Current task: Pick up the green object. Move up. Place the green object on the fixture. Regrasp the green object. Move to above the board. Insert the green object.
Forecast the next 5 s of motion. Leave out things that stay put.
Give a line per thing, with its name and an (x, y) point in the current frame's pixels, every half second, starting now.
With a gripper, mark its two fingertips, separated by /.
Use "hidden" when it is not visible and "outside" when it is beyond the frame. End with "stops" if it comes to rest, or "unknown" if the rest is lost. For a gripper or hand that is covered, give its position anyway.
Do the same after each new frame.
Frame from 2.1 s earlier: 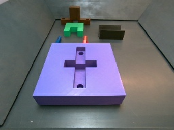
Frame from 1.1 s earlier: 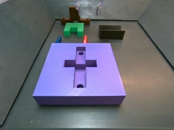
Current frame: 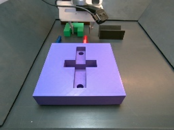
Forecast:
green U-shaped block: (74, 29) (75, 29) (75, 29) (75, 29) (75, 29) (75, 26) (76, 19) (81, 17) (89, 11) (95, 6) (100, 11)
gripper: (89, 33)/(74, 33) (89, 34)/(74, 34) (85, 34)/(78, 34) (85, 34)/(78, 34) (86, 34)/(79, 34) (86, 33)/(79, 33) (86, 25)/(78, 25) (93, 20)/(85, 20) (101, 15)/(93, 14) (107, 10)/(99, 9) (113, 12)/(104, 12)

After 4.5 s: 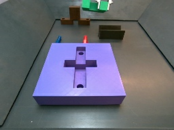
green U-shaped block: (95, 6) (100, 11) (105, 15) (110, 19) (114, 24) (113, 28) (112, 28) stops
gripper: (107, 10)/(99, 9) (113, 12)/(104, 12) (117, 20)/(109, 19) (123, 18)/(115, 19) (127, 25)/(119, 26) (126, 27)/(118, 28) (131, 27)/(113, 28) (136, 18)/(116, 19) (138, 15)/(118, 14) (139, 13)/(120, 14) (138, 13)/(119, 16)

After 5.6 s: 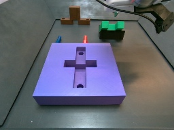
gripper: (135, 13)/(115, 14) (133, 17)/(114, 17) (133, 20)/(115, 19) (133, 24)/(115, 23) (129, 27)/(113, 27) (124, 27)/(117, 27) (125, 27)/(117, 27) (125, 27)/(118, 26) (128, 22)/(120, 21) outside outside

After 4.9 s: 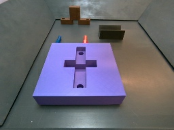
green U-shaped block: hidden hidden hidden hidden hidden (76, 15) (84, 35) (82, 47) (80, 50) (79, 51) (79, 54)
gripper: outside outside outside outside outside (102, 7)/(86, 7) (106, 32)/(91, 32) (102, 43)/(88, 43) (99, 46)/(86, 46) (98, 46)/(85, 46) (98, 49)/(85, 49)

